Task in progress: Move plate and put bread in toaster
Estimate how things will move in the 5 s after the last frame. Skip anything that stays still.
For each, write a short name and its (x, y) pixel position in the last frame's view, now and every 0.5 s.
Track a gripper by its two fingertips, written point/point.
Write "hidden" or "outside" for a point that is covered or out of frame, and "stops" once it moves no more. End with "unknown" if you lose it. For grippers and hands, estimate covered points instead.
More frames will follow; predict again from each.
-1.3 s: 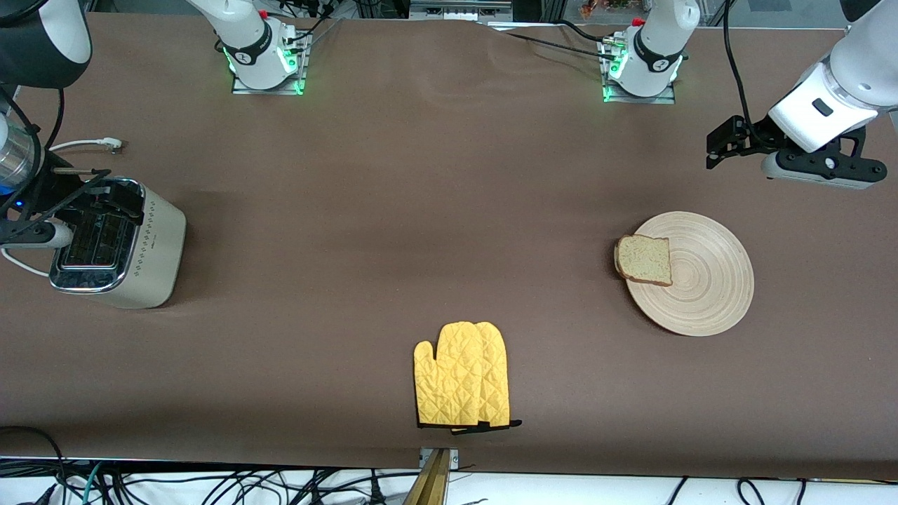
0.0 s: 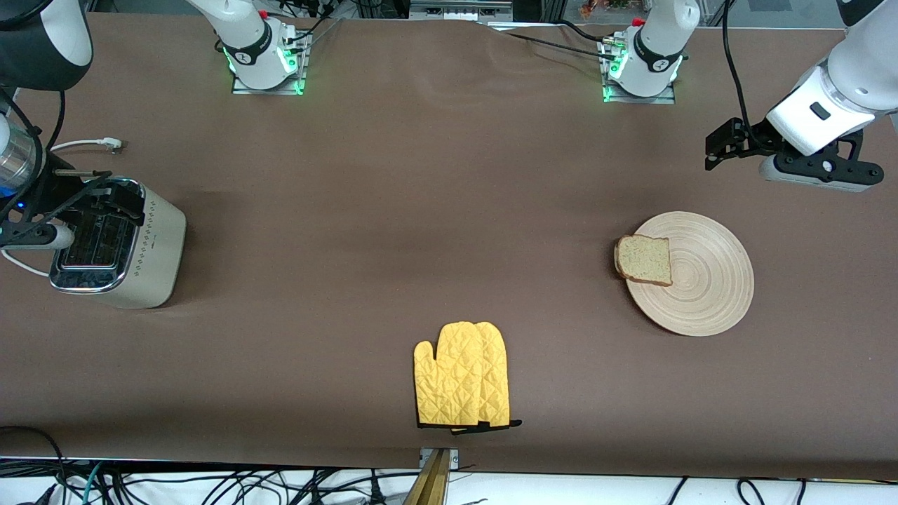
robot's left gripper: (709, 165)/(764, 173) (708, 167)/(763, 176) (709, 173)/(762, 181) (708, 173)/(762, 181) (706, 172)/(759, 179) (767, 187)/(809, 198) (809, 204)/(827, 219) (774, 235)/(781, 247) (755, 248)/(760, 259) (734, 255)/(735, 261) (732, 257)/(732, 258)
robot's right gripper: (80, 220)/(139, 221) (78, 220)/(137, 221) (76, 220)/(134, 221) (75, 221)/(134, 222) (75, 221)/(134, 222) (76, 221)/(134, 222) (76, 221)/(134, 222) (77, 221)/(135, 222) (97, 228)/(153, 228) (104, 228)/(160, 227) (110, 228)/(166, 226)

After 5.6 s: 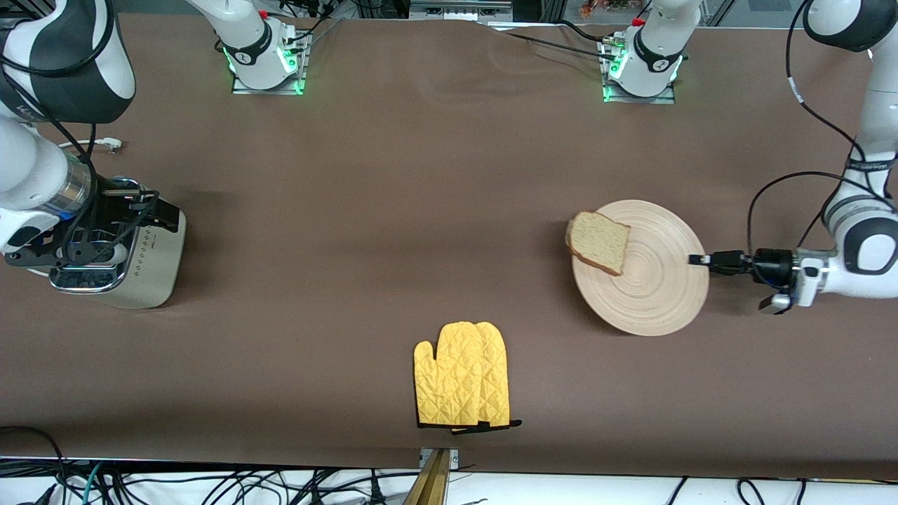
round wooden plate: (640, 267) (545, 248) (513, 245) (484, 242) (455, 240) stops
slice of bread: (599, 241) (513, 214) (482, 214) (454, 214) (425, 215) (425, 215) (425, 215) (425, 215) (425, 215) (427, 218) (430, 222)
robot's left gripper: (692, 259)/(691, 260) (602, 253)/(602, 254) (525, 247)/(526, 248) (506, 242)/(508, 244) (572, 252)/(587, 269) (658, 258)/(692, 283) (698, 209)/(748, 230) (724, 186)/(781, 189) (717, 183)/(774, 191) stops
robot's right gripper: (118, 229)/(172, 227) (116, 229)/(171, 227) (118, 231)/(172, 229) (151, 236)/(201, 233) (229, 243)/(266, 241) (320, 242)/(346, 247) (370, 216)/(392, 225) (379, 203)/(399, 214) (395, 192)/(414, 206) (403, 201)/(417, 211) (400, 204)/(416, 216)

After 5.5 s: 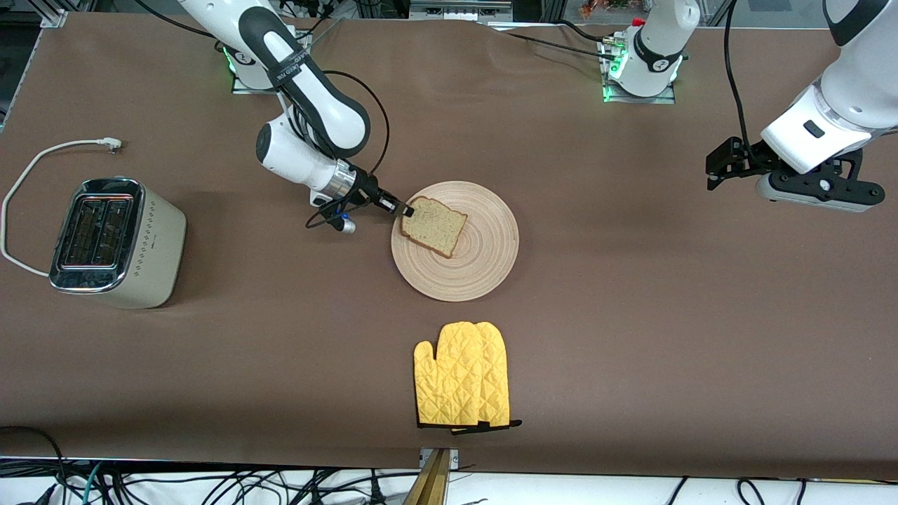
slice of bread: (434, 226) (401, 240) (342, 250) (235, 237) (107, 201) (49, 206) (53, 226) (75, 235) (80, 236) (75, 233) (67, 222)
robot's right gripper: (409, 211)/(411, 212) (385, 229)/(387, 230) (318, 246)/(320, 246) (213, 234)/(215, 234) (69, 191)/(72, 191) outside/(2, 190) (27, 222)/(31, 222) (44, 228)/(48, 228) (48, 228)/(52, 228) (35, 221)/(39, 222) (29, 213)/(32, 214)

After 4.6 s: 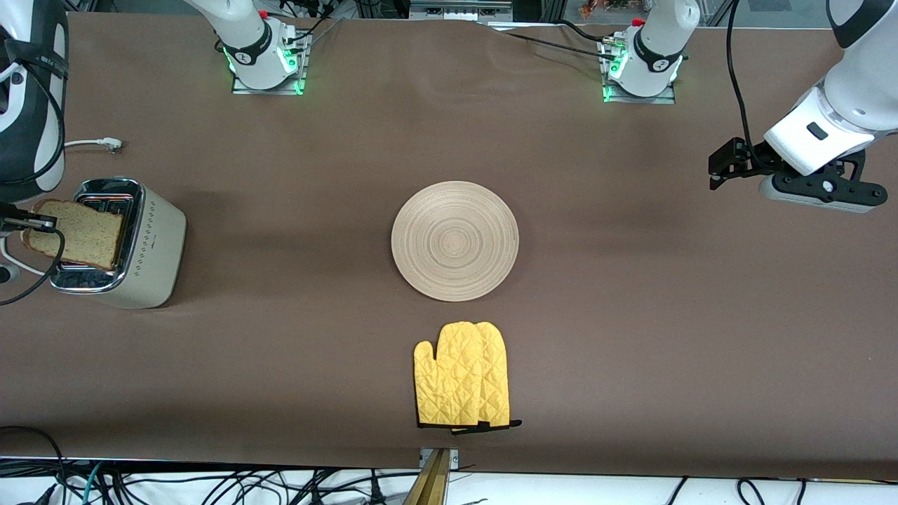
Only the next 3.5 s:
slice of bread: (74, 233) (66, 221) (68, 225) (79, 228) (89, 232) (95, 234) hidden hidden
robot's right gripper: (35, 220)/(39, 221) (25, 211)/(29, 212) (34, 220)/(38, 220) (57, 238)/(60, 238) (68, 243)/(84, 245) (51, 234)/(103, 242) (118, 237)/(172, 235) (144, 237)/(197, 232)

